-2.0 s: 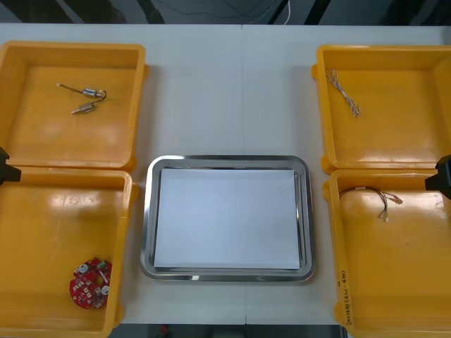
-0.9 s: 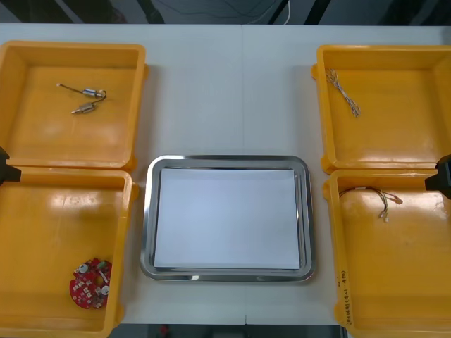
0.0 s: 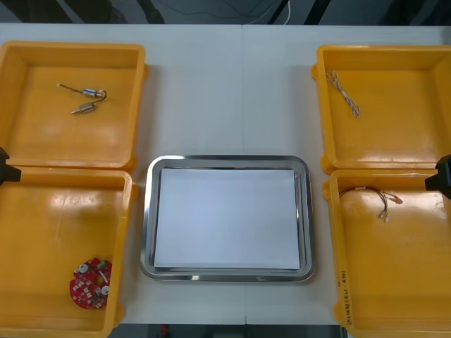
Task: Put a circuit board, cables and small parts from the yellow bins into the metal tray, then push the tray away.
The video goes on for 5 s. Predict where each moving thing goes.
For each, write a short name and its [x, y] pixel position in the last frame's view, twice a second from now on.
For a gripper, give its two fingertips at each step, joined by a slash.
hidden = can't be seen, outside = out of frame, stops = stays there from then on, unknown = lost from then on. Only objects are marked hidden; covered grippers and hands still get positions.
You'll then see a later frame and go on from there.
robot's left gripper: [17, 178]/outside [17, 178]/outside [17, 178]/outside [17, 178]/outside [17, 178]/outside [17, 183]/outside [23, 186]/outside [33, 204]/[6, 202] [46, 216]/[22, 209] [62, 235]/[42, 223] [70, 247]/[51, 233]
robot's right gripper: [426, 186]/outside [426, 186]/outside [426, 186]/outside [426, 186]/outside [426, 186]/outside [431, 184]/outside [431, 203]/outside [410, 201]/[436, 205] [393, 191]/[416, 197] [383, 203]/[406, 207] [378, 208]/[401, 212]

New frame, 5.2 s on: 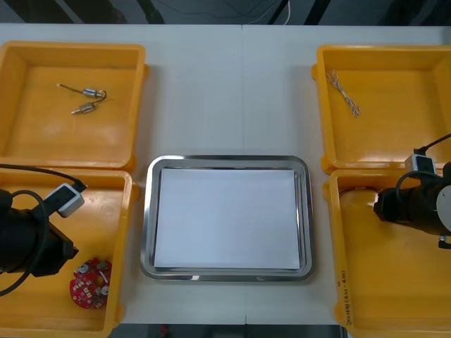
red round circuit board: [92, 284] [92, 284] [92, 284] [92, 284] [92, 284] [92, 284] [92, 283] [90, 282] [82, 276] [69, 267] [56, 258]
multicolored wire harness: [373, 199] [373, 199] [373, 199] [374, 198] [377, 201] [382, 212] [389, 226] [393, 234] stops
robot's left gripper: [74, 251]/[56, 236] [83, 271]/[68, 254] [91, 267]/[77, 249] [94, 268]/[80, 250] [95, 272]/[82, 254] [95, 272]/[81, 255] [93, 270]/[85, 259] [89, 267]/[85, 262] [82, 263]/[78, 258] [60, 241]/[55, 237] [45, 241]/[41, 237]
robot's right gripper: [376, 209]/[398, 213] [374, 212]/[396, 216] [376, 210]/[392, 214] [381, 209]/[382, 209] [395, 207]/[396, 207] [415, 219]/[415, 220] [434, 242]/[434, 242] [440, 253]/[441, 253] [425, 250]/outside [433, 242]/outside [425, 207]/outside

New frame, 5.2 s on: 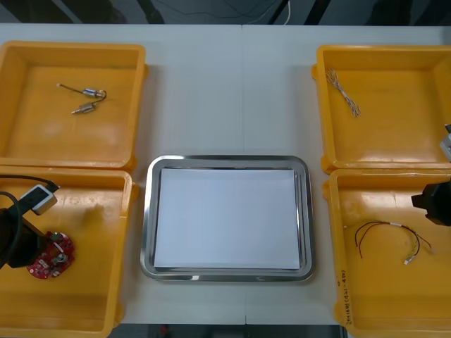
red round circuit board: [50, 255] [51, 254] [51, 254] [51, 254] [51, 254] [51, 254] [50, 254] [50, 254] [49, 254] [47, 253] [37, 247]
multicolored wire harness: [390, 235] [390, 235] [390, 235] [390, 235] [390, 235] [390, 235] [390, 235] [390, 235] [390, 235] [388, 231] [387, 223]
robot's left gripper: [46, 241]/[41, 237] [53, 246]/[37, 233] [45, 240]/[28, 226] [41, 245]/[24, 231] [52, 234]/[36, 219] [61, 237]/[46, 223] [64, 239]/[49, 224] [65, 238]/[50, 224] [59, 232]/[58, 230] [59, 232]/[58, 230] [47, 223]/[45, 221]
robot's right gripper: [413, 201]/[438, 196] [405, 208]/[425, 195] [402, 218]/[415, 200] [393, 220]/[402, 200] [393, 225]/[402, 205] [388, 226]/[396, 206] [394, 229]/[402, 209] [389, 230]/[396, 210] [389, 229]/[396, 208] [391, 220]/[392, 220] [390, 212]/[390, 212]

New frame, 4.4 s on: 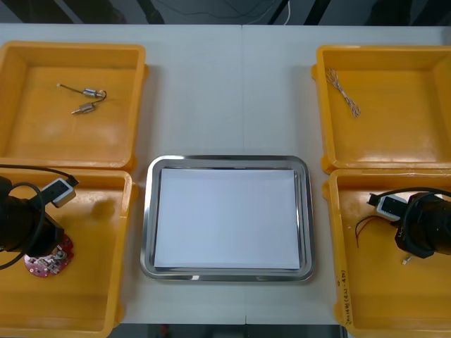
red round circuit board: [49, 254] [40, 249] [25, 239] [47, 231] [69, 224] [98, 217] [138, 218] [166, 231] [176, 244] [180, 245] [180, 246]
multicolored wire harness: [389, 232] [385, 226] [395, 213] [393, 206] [392, 200] [373, 201] [345, 210] [342, 214] stops
robot's left gripper: [59, 232]/[58, 230] [51, 226]/[49, 225] [33, 214]/[30, 212] [28, 212]/[26, 211] [60, 200]/[58, 198] [111, 191]/[109, 189] [151, 193]/[149, 191] [175, 206]/[173, 204] [186, 220]/[184, 218] [189, 223]/[188, 221] [190, 226]/[188, 224]
robot's right gripper: [392, 221]/[392, 221] [387, 215]/[387, 214] [406, 206]/[406, 206] [447, 205]/[447, 205] [448, 194]/[448, 193] [383, 187]/[383, 187] [354, 194]/[354, 194] [355, 198]/[355, 198] [358, 199]/[357, 199] stops

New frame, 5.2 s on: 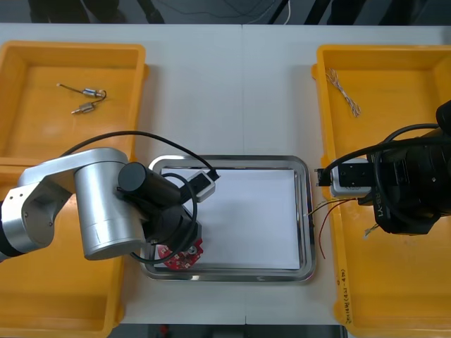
multicolored wire harness: [346, 215] [346, 215] [346, 215] [338, 217] [309, 222] [289, 228] [277, 234] [266, 240] [261, 242] [258, 240] [258, 239]
robot's left gripper: [190, 226]/[188, 224] [190, 226]/[188, 224] [199, 232]/[184, 216] [191, 220]/[175, 204] [163, 192]/[143, 179] [110, 173]/[87, 164] [61, 156]/[35, 154] [44, 146]/[17, 146] [51, 129]/[26, 128] [75, 119]/[53, 116] [83, 112]/[62, 109]
robot's right gripper: [359, 199]/[359, 198] [359, 199]/[359, 198] [360, 199]/[360, 198] [357, 201]/[357, 200] [330, 204]/[330, 203] [283, 209]/[283, 209] [274, 226]/[273, 226] [262, 223]/[262, 223] [264, 236]/[264, 236] [260, 241]/[259, 224] [261, 246]/[260, 221]

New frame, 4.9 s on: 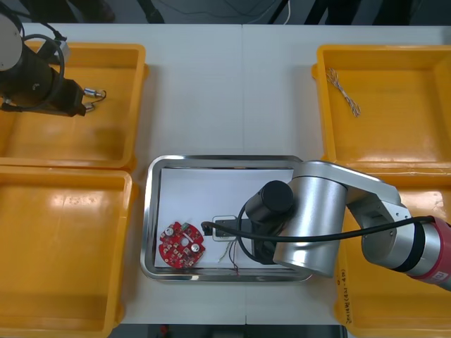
small metal cylinder with wire: [89, 106] [89, 106] [89, 106] [89, 106] [90, 104] [91, 103] [89, 105] [78, 101] [52, 108] [42, 130] [66, 127]
robot's left gripper: [84, 113]/[62, 111] [90, 108]/[71, 103] [97, 107]/[78, 102] [100, 110]/[81, 105] [102, 110]/[85, 105] [98, 109]/[93, 108] [96, 115]/[90, 114] [83, 109]/[78, 108] [58, 117]/[52, 116] [46, 139]/[40, 137] [70, 137]/[63, 136]
robot's right gripper: [259, 244]/[258, 220] [263, 239]/[262, 213] [263, 183]/[268, 156] [303, 113]/[319, 90] [369, 81]/[392, 67] [388, 90]/[411, 83] [381, 78]/[404, 74] [356, 92]/[376, 91] [346, 104]/[366, 102] [347, 108]/[367, 107] [346, 113]/[365, 112]

